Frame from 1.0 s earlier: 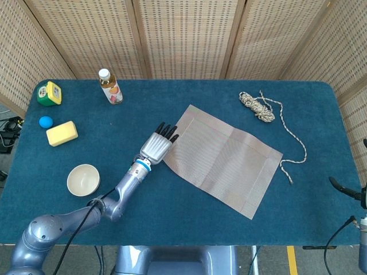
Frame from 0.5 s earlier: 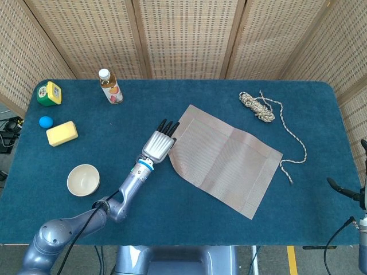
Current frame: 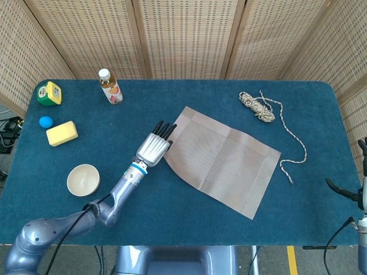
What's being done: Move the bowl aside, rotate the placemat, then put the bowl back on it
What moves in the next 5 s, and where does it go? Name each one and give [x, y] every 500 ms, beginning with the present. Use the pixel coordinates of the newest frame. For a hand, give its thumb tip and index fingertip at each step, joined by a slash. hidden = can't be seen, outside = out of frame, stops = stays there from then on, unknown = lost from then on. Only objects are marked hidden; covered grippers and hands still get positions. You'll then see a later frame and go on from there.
beige woven placemat: [220, 161] [210, 173] [201, 181] [196, 186] stops
cream bowl: [83, 180] [83, 180] [83, 180] [83, 180] [83, 180] [83, 180] [83, 180] [83, 180] [84, 179] [89, 176] [104, 169]
left robot hand: [171, 142]/[176, 124] [165, 171]/[174, 154] [160, 190]/[171, 173] [155, 207]/[167, 191] [134, 215]/[149, 197] [90, 213]/[104, 186] [62, 203]/[70, 179] [70, 200]/[74, 183] [79, 198]/[82, 186] [83, 194]/[84, 188] [95, 187]/[97, 182]
right robot hand: [326, 179]/[358, 140] [322, 180]/[353, 142] [320, 182]/[350, 143] [318, 183]/[347, 144] [315, 185]/[343, 145] [309, 188]/[334, 149] [303, 192]/[326, 152] [303, 192]/[325, 152] [303, 193]/[325, 152] [303, 193]/[326, 153] [307, 192]/[330, 152]

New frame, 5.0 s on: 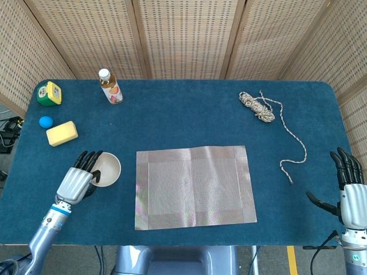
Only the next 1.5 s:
cream bowl: [104, 169] [151, 167] [184, 176] [188, 178]
left robot hand: [95, 187]/[97, 182] [139, 182]/[142, 177] [172, 189]/[176, 181] [173, 194]/[188, 174]
right robot hand: [307, 192]/[330, 152] [312, 190]/[338, 150] [315, 189]/[344, 149] [315, 189]/[344, 149]

